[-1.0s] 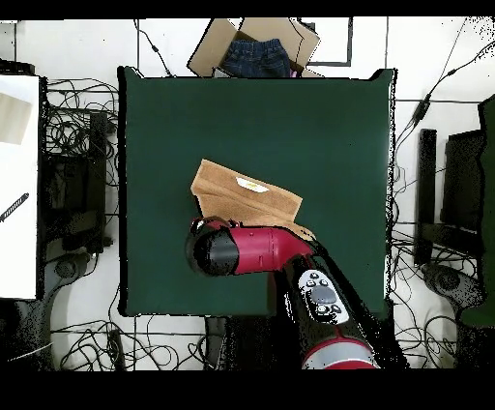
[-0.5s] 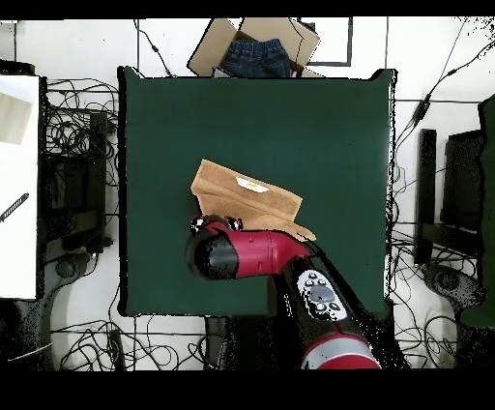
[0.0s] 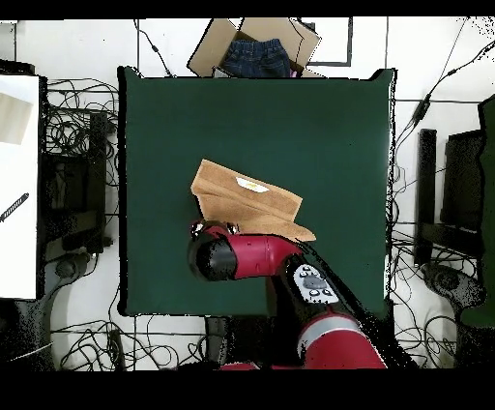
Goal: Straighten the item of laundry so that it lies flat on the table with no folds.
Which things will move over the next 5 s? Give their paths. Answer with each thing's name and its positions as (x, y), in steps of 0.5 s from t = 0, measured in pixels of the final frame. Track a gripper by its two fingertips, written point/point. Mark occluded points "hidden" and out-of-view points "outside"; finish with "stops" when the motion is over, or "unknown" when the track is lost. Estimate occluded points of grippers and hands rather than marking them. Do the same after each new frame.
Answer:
tan towel: (249, 210) (249, 210) (249, 210) (249, 210) (249, 210) (249, 210) (249, 211) (247, 212) (243, 215) (242, 216) (240, 219)
gripper: (207, 222)/(221, 223) (207, 231)/(221, 232) (206, 232)/(220, 232) (205, 232)/(219, 232) (205, 232)/(219, 232) (217, 231)/(217, 231) (217, 231)/(217, 231) (210, 238)/(210, 238) (204, 249)/(204, 249) (204, 253)/(204, 253) (194, 256)/(194, 256)

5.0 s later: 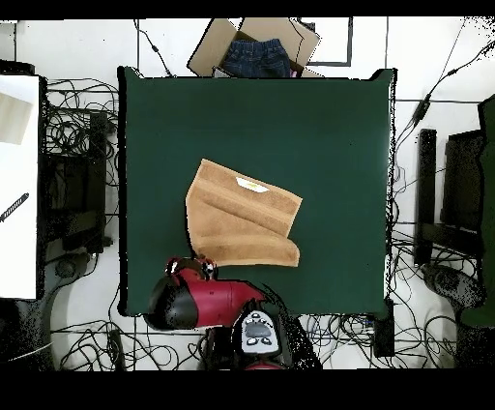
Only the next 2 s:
tan towel: (241, 218) (237, 222) (234, 235) (232, 241) (230, 240)
gripper: (197, 255)/(197, 255) (186, 259)/(186, 259) (177, 275)/(177, 275) (179, 283)/(179, 283) (176, 277)/(191, 279)

